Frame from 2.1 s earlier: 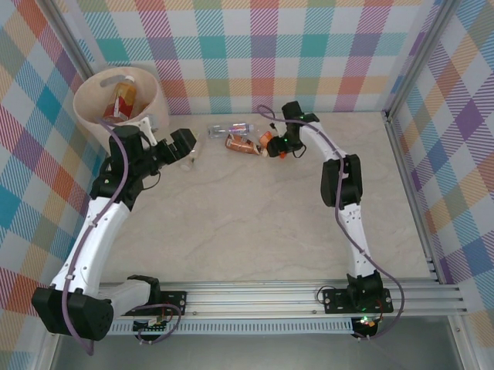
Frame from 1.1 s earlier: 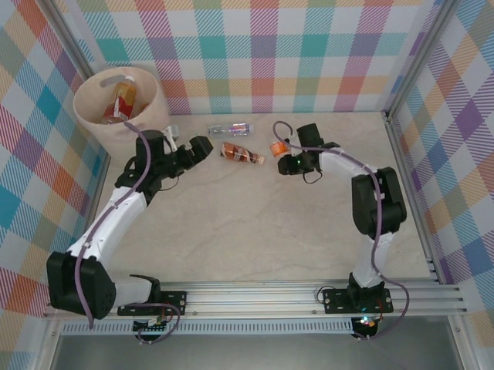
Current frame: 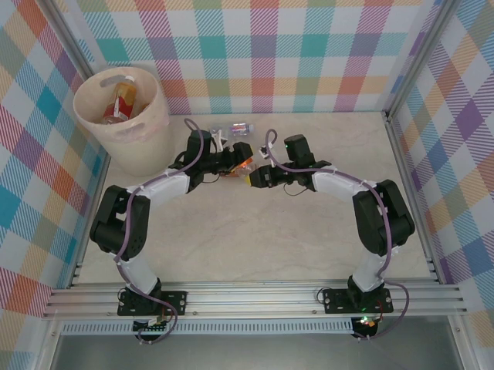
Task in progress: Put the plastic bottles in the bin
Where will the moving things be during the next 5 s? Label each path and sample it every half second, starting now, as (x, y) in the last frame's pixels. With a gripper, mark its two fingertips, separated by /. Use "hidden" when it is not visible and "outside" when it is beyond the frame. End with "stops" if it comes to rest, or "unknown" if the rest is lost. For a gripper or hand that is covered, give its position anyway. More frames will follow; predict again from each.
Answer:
orange-label bottle with orange cap: (242, 163) (240, 160) (213, 153) hidden hidden hidden hidden hidden hidden (140, 107) (140, 107)
robot's left gripper: (243, 161)/(254, 153) (241, 154)/(249, 149) (208, 141)/(219, 137) (161, 108)/(178, 104) (107, 74)/(125, 68) (124, 88)/(147, 81) (127, 94)/(156, 85) (144, 102)/(169, 89) (166, 137)/(185, 120) (164, 168)/(183, 149) (195, 167)/(208, 150)
robot's right gripper: (246, 181)/(250, 180) (250, 178)/(260, 173) (264, 169)/(283, 162) (271, 160)/(294, 160) (272, 159)/(295, 159) (267, 161)/(289, 160) (258, 170)/(278, 166) (251, 172)/(268, 160) (247, 179)/(257, 161) (247, 176)/(251, 165) (244, 171)/(249, 165)

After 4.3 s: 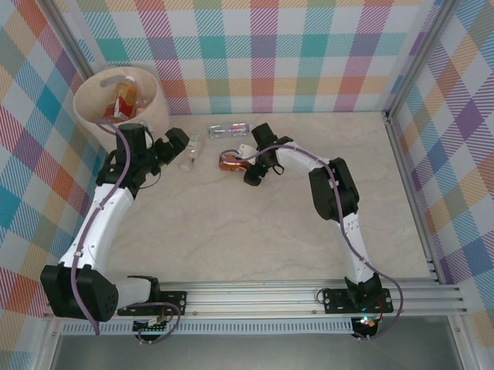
brown coffee bottle: (240, 163) (235, 162) (229, 161) (221, 152) (209, 135) (201, 122) hidden hidden (135, 103) stops
robot's left gripper: (165, 156)/(184, 138) (175, 170)/(192, 152) (208, 162)/(221, 148) (217, 164)/(231, 152) (221, 154)/(228, 147) (185, 105)/(197, 99) (128, 77)/(145, 71) (96, 74)/(115, 71) (102, 94)/(134, 91) (109, 80)/(142, 75) (130, 94)/(159, 88)
robot's right gripper: (248, 179)/(256, 161) (250, 178)/(253, 171) (237, 174)/(242, 171) (226, 181)/(230, 179) (226, 184)/(233, 178) (244, 161)/(264, 148) (260, 154)/(286, 147) (266, 154)/(292, 149) (267, 157)/(293, 152) (267, 160)/(293, 156) (267, 161)/(293, 157)

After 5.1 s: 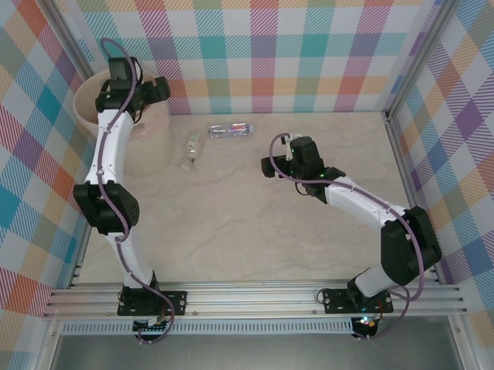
clear bottle with white-green label: (191, 150) (191, 150) (191, 150) (191, 150) (192, 150) (193, 147) (180, 113) (165, 79) hidden hidden (105, 98)
robot's left gripper: (132, 94)/(160, 87) (159, 72)/(191, 69) (204, 98)/(234, 102) (200, 128)/(226, 133) (182, 137)/(206, 137) (192, 146)/(206, 145) (193, 114)/(207, 113) (149, 64)/(168, 63) (85, 61)/(106, 60) (83, 80)/(113, 77) (85, 72)/(117, 66)
robot's right gripper: (267, 161)/(293, 157) (268, 153)/(294, 151) (279, 154)/(305, 152) (282, 154)/(309, 152) (286, 153)/(313, 153) (287, 153)/(314, 154) (285, 152)/(312, 152) (283, 151)/(310, 153) (284, 152)/(310, 154) (288, 150)/(315, 153) (289, 150)/(316, 153)

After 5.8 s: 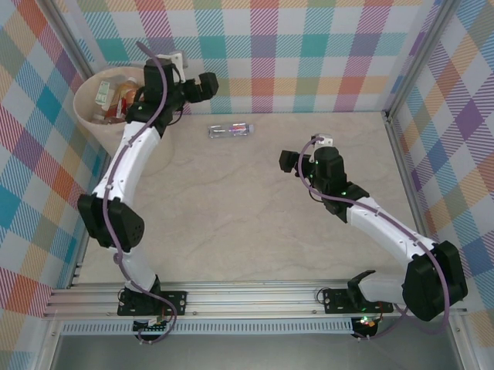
clear water bottle with blue label: (231, 130) (231, 130) (231, 130) (231, 129) hidden hidden hidden (208, 118) (181, 90) (119, 81) hidden
robot's left gripper: (184, 84)/(211, 79) (209, 111)/(231, 108) (213, 113)/(235, 112) (217, 124)/(237, 127) (216, 137)/(235, 144) (214, 134)/(228, 138) (214, 138)/(225, 140) (209, 135)/(220, 136) (183, 112)/(197, 112) (120, 111)/(135, 106) (98, 114)/(113, 103)
robot's right gripper: (286, 152)/(312, 155) (288, 153)/(314, 156) (289, 155)/(316, 159) (290, 156)/(316, 160) (289, 156)/(316, 160) (289, 157)/(315, 161) (287, 157)/(314, 161) (275, 158)/(300, 155) (266, 154)/(289, 150) stops

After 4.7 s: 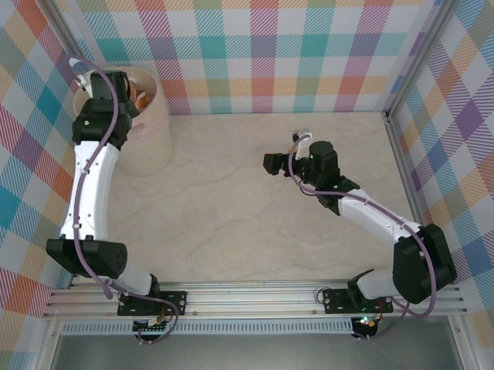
clear water bottle with blue label: (92, 84) hidden hidden hidden (118, 99) (113, 106) (111, 109) stops
robot's left gripper: (103, 110)/(117, 102) (100, 120)/(117, 106) (101, 118)/(122, 97) (105, 105)/(127, 84) (101, 78)/(123, 57) (111, 92)/(133, 74) (103, 93)/(127, 75) (115, 122)/(138, 107) (114, 189)/(134, 168) (122, 200)/(144, 183) (144, 187)/(169, 180)
robot's right gripper: (266, 154)/(289, 151) (267, 154)/(289, 151) (268, 156)/(290, 152) (268, 156)/(291, 153) (268, 154)/(292, 151) (268, 155)/(292, 152) (269, 154)/(293, 152) (293, 147)/(321, 148) (336, 160)/(365, 166) (334, 178)/(360, 181) (327, 180)/(352, 181)

